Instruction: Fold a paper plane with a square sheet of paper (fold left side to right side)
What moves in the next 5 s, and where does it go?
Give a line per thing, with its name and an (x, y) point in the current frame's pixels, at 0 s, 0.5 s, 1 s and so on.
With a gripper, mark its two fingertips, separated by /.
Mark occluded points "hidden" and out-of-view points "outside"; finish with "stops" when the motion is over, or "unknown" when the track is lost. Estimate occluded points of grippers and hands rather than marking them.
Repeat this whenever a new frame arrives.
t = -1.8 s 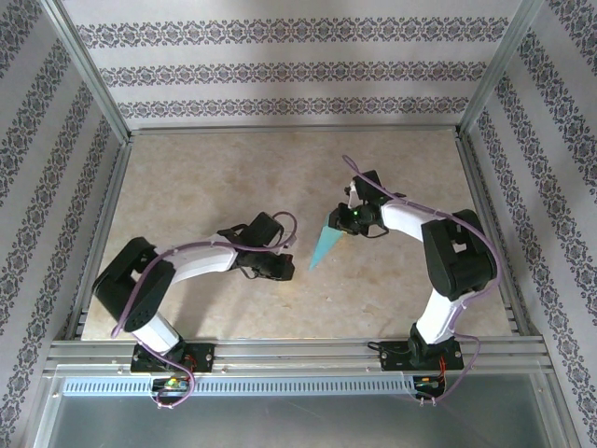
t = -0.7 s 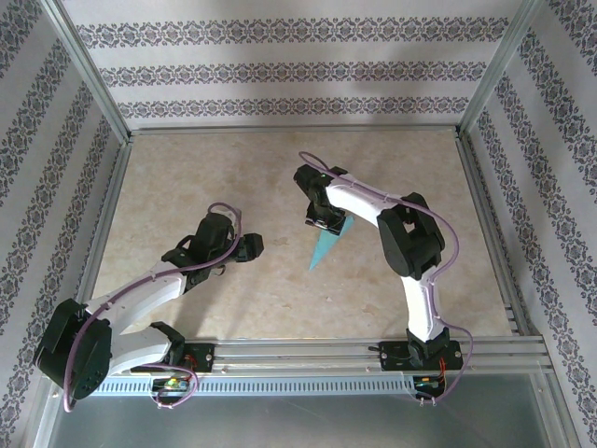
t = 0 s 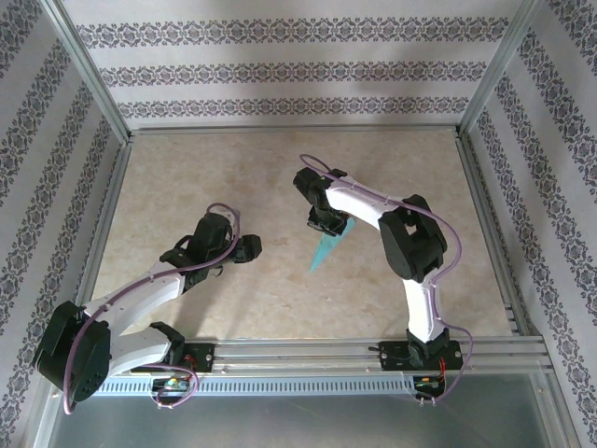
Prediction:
blue folded paper plane: (332, 236) (319, 224) (307, 214) (295, 206) (290, 208) (286, 212) (283, 219) (281, 230) (280, 234) stops
robot's left gripper: (239, 243)/(258, 243) (232, 236)/(248, 229) (250, 228)/(258, 220) (260, 213)/(266, 207) (269, 211)/(274, 206) (274, 210)/(276, 209) (274, 211)/(274, 211) (269, 226)/(269, 226) (268, 230)/(269, 230) stops
robot's right gripper: (328, 231)/(331, 232) (333, 213)/(334, 214) (317, 203)/(317, 203) (307, 198)/(307, 199) (304, 200)/(304, 200) (299, 204)/(299, 204) (302, 205)/(307, 210) (298, 224)/(311, 224) (280, 246)/(293, 245) stops

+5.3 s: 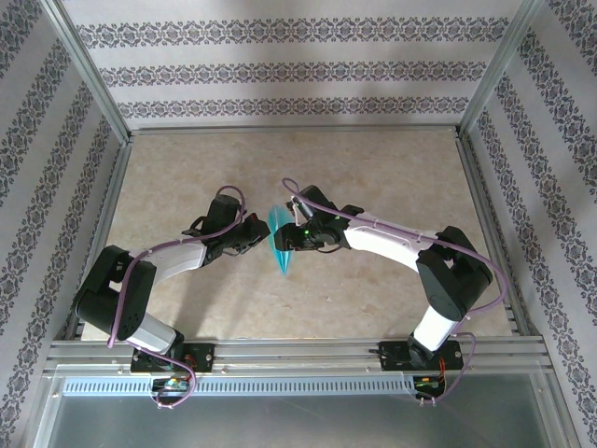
blue folded paper plane: (281, 236) (282, 237) (282, 238) (291, 223) (301, 209) (305, 200) (305, 199) (308, 199) (311, 199) stops
robot's left gripper: (270, 232)/(270, 232) (271, 233)/(271, 232) (271, 232)/(271, 232) (250, 220)/(262, 213) (229, 233)/(244, 227) (231, 236)/(246, 230) (230, 238)/(246, 231) (225, 240)/(241, 233) (224, 239)/(240, 232) (222, 233)/(239, 225) (187, 224)/(215, 210)
robot's right gripper: (278, 244)/(292, 244) (274, 248)/(285, 247) (281, 249)/(285, 249) (298, 232)/(299, 232) (306, 209)/(306, 209) (304, 211)/(308, 211) (301, 211)/(311, 211) (307, 210)/(318, 209) (307, 209)/(320, 209) (305, 196)/(321, 195) (340, 190)/(368, 188)

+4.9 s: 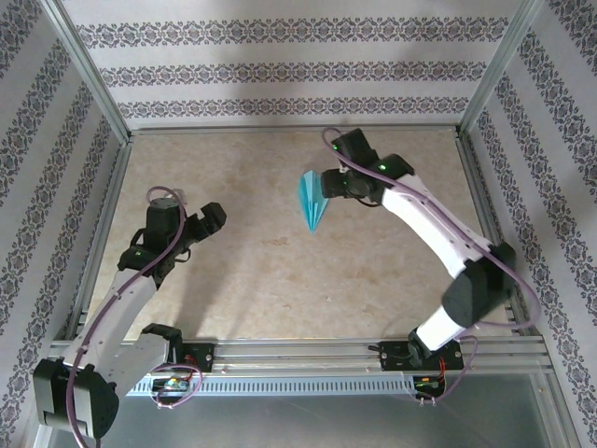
robot's left gripper: (193, 226)/(220, 212) (166, 222)/(198, 209) (158, 221)/(191, 209) (155, 221)/(189, 209) (153, 222)/(188, 209) (153, 222)/(188, 211) (153, 223)/(187, 211) (154, 226)/(189, 215) (152, 219)/(188, 212) (160, 220)/(194, 215) (170, 216)/(203, 214)
robot's right gripper: (329, 186)/(354, 184) (398, 205)/(433, 213) (406, 217)/(440, 225) (408, 216)/(441, 223) (402, 213)/(434, 219) (398, 207)/(430, 211) (395, 209)/(426, 212) (390, 202)/(421, 204) stops

